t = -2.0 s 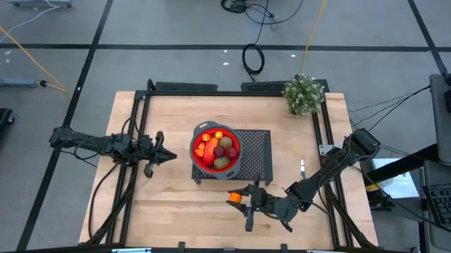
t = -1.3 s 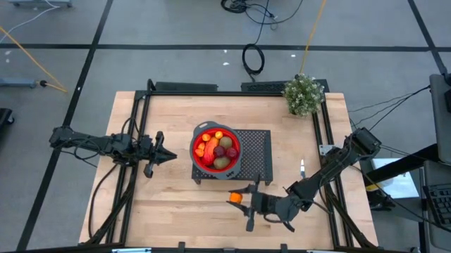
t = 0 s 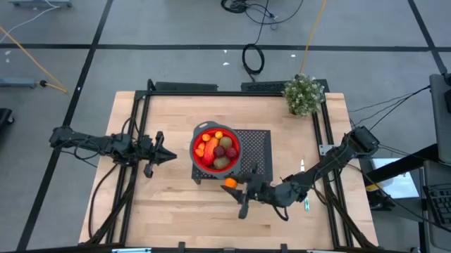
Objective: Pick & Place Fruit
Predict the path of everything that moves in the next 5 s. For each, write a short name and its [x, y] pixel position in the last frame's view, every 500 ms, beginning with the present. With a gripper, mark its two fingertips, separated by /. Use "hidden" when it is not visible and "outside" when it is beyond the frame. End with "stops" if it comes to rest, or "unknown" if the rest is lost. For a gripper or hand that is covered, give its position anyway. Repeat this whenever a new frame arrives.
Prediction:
small orange fruit: [230, 183] [226, 172] [220, 162] [218, 155] [223, 156] [228, 156] [233, 157] [234, 161] [235, 159] [234, 156] [233, 154]
robot's left gripper: [177, 157]/[177, 158] [176, 155]/[175, 156] [169, 147]/[168, 151] [169, 141]/[165, 150] [189, 143]/[185, 152] [206, 149]/[203, 156] [220, 154]/[218, 160] [228, 152]/[227, 157] [230, 152]/[229, 157] [231, 147]/[230, 153] [231, 147]/[230, 154]
robot's right gripper: [222, 185]/[224, 177] [217, 172]/[220, 167] [212, 161]/[214, 157] [211, 154]/[211, 150] [218, 149]/[219, 145] [223, 149]/[224, 142] [224, 159]/[225, 150] [226, 162]/[227, 153] [225, 159]/[227, 151] [224, 158]/[225, 150] [222, 153]/[223, 145]

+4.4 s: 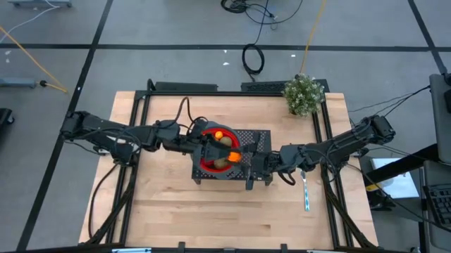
small orange fruit: [234, 157] [233, 154] [232, 152] [231, 150] [230, 150] [230, 149] [230, 147] [230, 146] [230, 147] [230, 147] [230, 141]
robot's left gripper: [231, 148]/[230, 153] [231, 147]/[230, 154] [232, 145]/[230, 151] [231, 145]/[231, 149] [231, 146]/[231, 148] [231, 147]/[231, 150] [230, 143]/[231, 145] [230, 143]/[231, 145] [230, 145]/[231, 147] [230, 145]/[231, 147] [232, 138]/[232, 140]
robot's right gripper: [225, 158]/[226, 150] [222, 154]/[224, 146] [221, 154]/[222, 146] [221, 152]/[222, 144] [221, 154]/[222, 143] [221, 157]/[223, 143] [230, 166]/[232, 152] [244, 172]/[244, 167] [251, 177]/[251, 177] [259, 176]/[259, 176] [267, 165]/[267, 165]

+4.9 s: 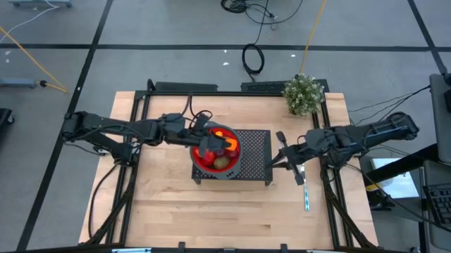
small orange fruit: [230, 144] [230, 131] [229, 133] [226, 150] [225, 150] [198, 149] [209, 149] [220, 149] [220, 144] [214, 137] [209, 134]
robot's left gripper: [231, 142]/[231, 144] [232, 125]/[232, 127] [230, 132]/[228, 138] [227, 147]/[226, 154] [226, 147]/[224, 155] [201, 146]/[195, 152] [181, 151]/[173, 157] [213, 144]/[207, 148] [226, 147]/[224, 150] [221, 130]/[222, 135] [209, 130]/[211, 135]
robot's right gripper: [265, 167]/[265, 167] [276, 160]/[276, 160] [282, 160]/[282, 160] [288, 158]/[288, 158] stops

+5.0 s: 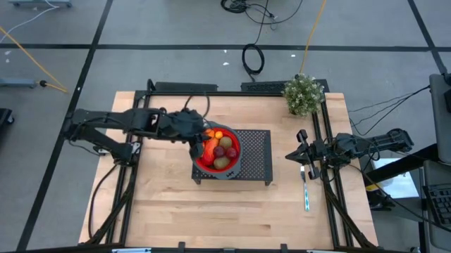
small orange fruit: [209, 134] [212, 135] [214, 136] [214, 138] [215, 140] stops
robot's left gripper: [209, 130]/[211, 135] [210, 133]/[213, 138] [211, 134]/[213, 139] [213, 134]/[216, 139] [212, 133]/[217, 141] [203, 118]/[207, 124] [203, 125]/[203, 126] [204, 129]/[204, 129] [192, 135]/[192, 135] [172, 136]/[172, 136] [164, 141]/[164, 142]
robot's right gripper: [285, 157]/[285, 157] [285, 157]/[285, 157] [285, 157]/[285, 157] [285, 157]/[285, 157] [285, 157]/[285, 157] [286, 157]/[286, 157] [285, 157]/[285, 157] [285, 157]/[285, 157] [285, 157]/[285, 157] [284, 152]/[284, 152] [285, 147]/[285, 147]

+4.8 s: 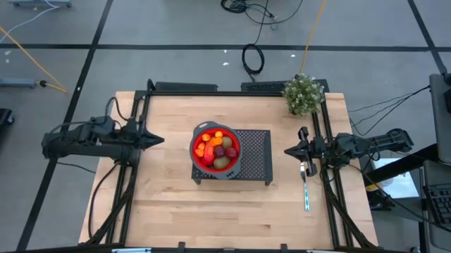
robot's right gripper: [284, 151]/[284, 151] [287, 144]/[287, 144] [282, 147]/[282, 147] [278, 166]/[278, 166] [286, 184]/[286, 184] [296, 197]/[296, 197] [303, 200]/[303, 200] [309, 208]/[309, 208] [308, 206]/[308, 206] [304, 206]/[310, 204] [303, 203]/[314, 200]

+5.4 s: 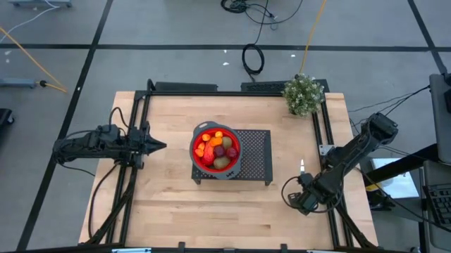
knife with blue handle: [304, 184] [304, 184] [304, 184] [302, 184] [300, 183] [298, 180] [292, 167] [287, 154] [287, 151] [291, 156] [293, 160]
robot's right gripper: [303, 202]/[314, 200] [301, 204]/[310, 202] [303, 203]/[309, 202] [305, 203]/[306, 203] [304, 203]/[306, 203] [302, 201]/[304, 201] [293, 191]/[295, 191] [281, 172]/[282, 172] [276, 167]/[276, 166] [278, 176]/[278, 174] [278, 173]/[278, 171]

